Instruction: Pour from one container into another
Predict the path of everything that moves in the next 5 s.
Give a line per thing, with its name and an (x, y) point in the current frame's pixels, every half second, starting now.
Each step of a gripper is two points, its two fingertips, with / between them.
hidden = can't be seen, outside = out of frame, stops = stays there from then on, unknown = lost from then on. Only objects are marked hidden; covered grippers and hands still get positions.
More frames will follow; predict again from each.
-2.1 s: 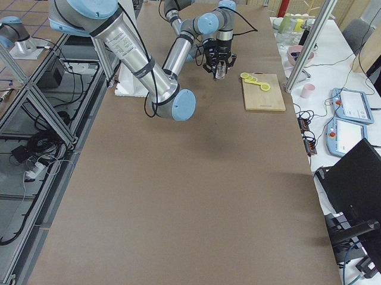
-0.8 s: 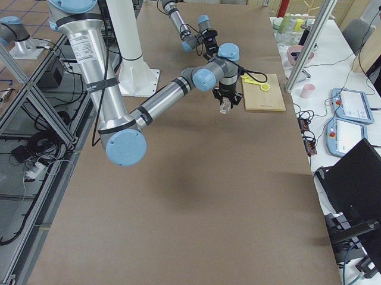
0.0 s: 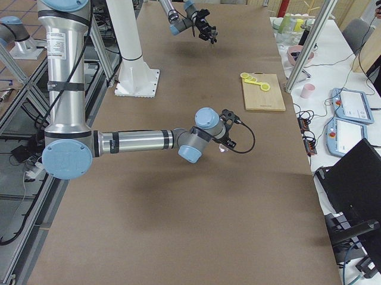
clear glass cup: (224, 145) (221, 156) (220, 161) stops
robot's left gripper: (217, 44)/(214, 45) (217, 39)/(215, 41) (217, 35)/(215, 37) stops
robot's right gripper: (224, 140)/(232, 146) (221, 153)/(228, 159) (219, 156)/(226, 162) (219, 158)/(226, 164) (219, 158)/(226, 164) (219, 158)/(226, 164) (218, 159)/(226, 164) (215, 157)/(227, 167) (212, 154)/(224, 164) (211, 158)/(224, 170) (195, 167)/(205, 184)

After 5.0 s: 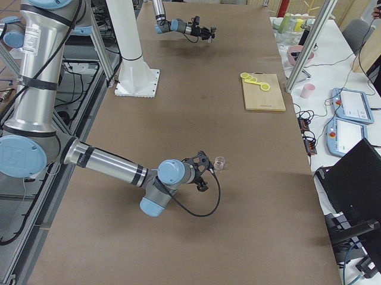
robot's right gripper: (196, 167)/(207, 183) (186, 169)/(190, 188) (190, 170)/(186, 189) (188, 175)/(184, 194) (188, 174)/(185, 193) (189, 173)/(186, 192) (188, 172)/(187, 191) (188, 173)/(187, 193) (188, 174)/(186, 193) (191, 173)/(191, 193) (191, 173)/(191, 192)

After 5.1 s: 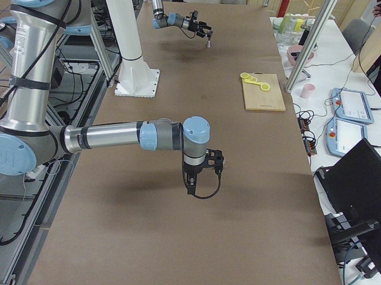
robot's left gripper: (212, 30)/(211, 37) (211, 25)/(209, 31) (213, 22)/(210, 28) (216, 24)/(212, 30) (223, 24)/(218, 30) (227, 24)/(222, 30) (231, 22)/(225, 28) (229, 15)/(224, 20) (218, 7)/(214, 12) (207, 3)/(205, 6) (205, 1)/(204, 4)
robot's right gripper: (191, 173)/(191, 192) (191, 172)/(191, 191) (192, 171)/(192, 190) (193, 168)/(193, 187) (192, 167)/(192, 187) (194, 167)/(194, 186) (192, 172)/(192, 191) (190, 177)/(189, 197) (189, 179)/(187, 200) (184, 184)/(181, 204) (182, 184)/(178, 204)

